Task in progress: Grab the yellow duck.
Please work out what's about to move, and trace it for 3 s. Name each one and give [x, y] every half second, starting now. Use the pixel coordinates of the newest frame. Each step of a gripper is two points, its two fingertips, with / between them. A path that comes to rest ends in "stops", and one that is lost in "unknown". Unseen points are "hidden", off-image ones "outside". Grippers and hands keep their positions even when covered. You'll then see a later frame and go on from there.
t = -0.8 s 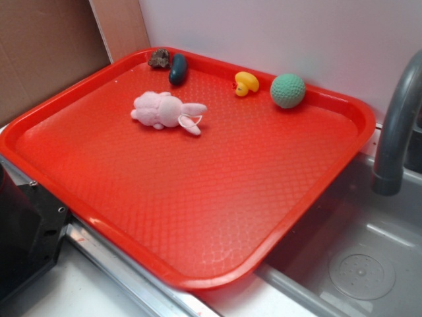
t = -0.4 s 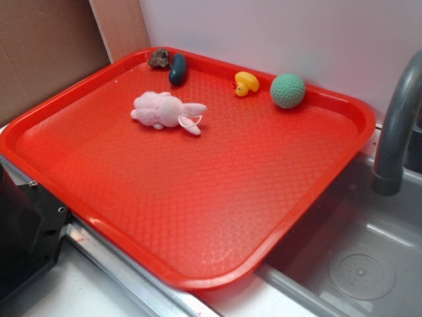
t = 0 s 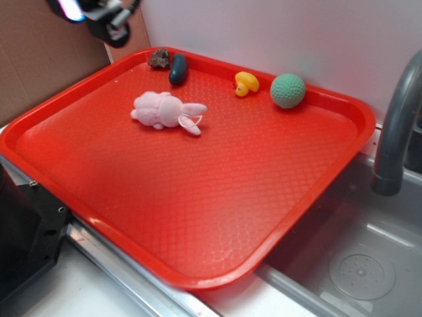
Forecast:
yellow rubber duck: [245, 83] [245, 83] hidden [247, 85] [205, 59] [164, 34] hidden
robot's right gripper: [73, 26]/[108, 42] [158, 64]/[186, 79] [206, 77]/[232, 97] [229, 81]/[256, 98] [222, 86]/[241, 98] [132, 25]/[154, 31] outside

